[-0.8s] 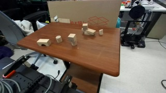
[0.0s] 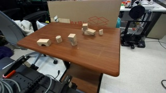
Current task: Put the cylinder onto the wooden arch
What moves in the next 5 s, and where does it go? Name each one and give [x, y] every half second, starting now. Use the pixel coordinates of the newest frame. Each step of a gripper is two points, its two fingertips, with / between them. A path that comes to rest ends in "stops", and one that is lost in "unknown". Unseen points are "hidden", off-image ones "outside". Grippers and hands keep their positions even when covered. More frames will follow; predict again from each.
gripper: outside outside outside outside [45, 4]/[28, 5] [56, 21]/[41, 20] [60, 29]/[46, 28] [62, 34]/[48, 33] [65, 35]/[51, 34] [66, 38]/[53, 37] [64, 40]/[57, 39]

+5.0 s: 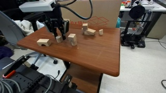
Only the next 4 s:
short wooden cylinder: [59, 39] [53, 36] [47, 34] [42, 33] [40, 35] [40, 37] [41, 38] stops
gripper: [64, 40]/[57, 39] [60, 38]/[56, 37] [52, 30]/[47, 30] [45, 34]/[40, 33] [42, 35]/[38, 35] [44, 37]/[40, 37] [45, 38]/[40, 38] [47, 37]/[37, 37] [49, 24]/[34, 24]

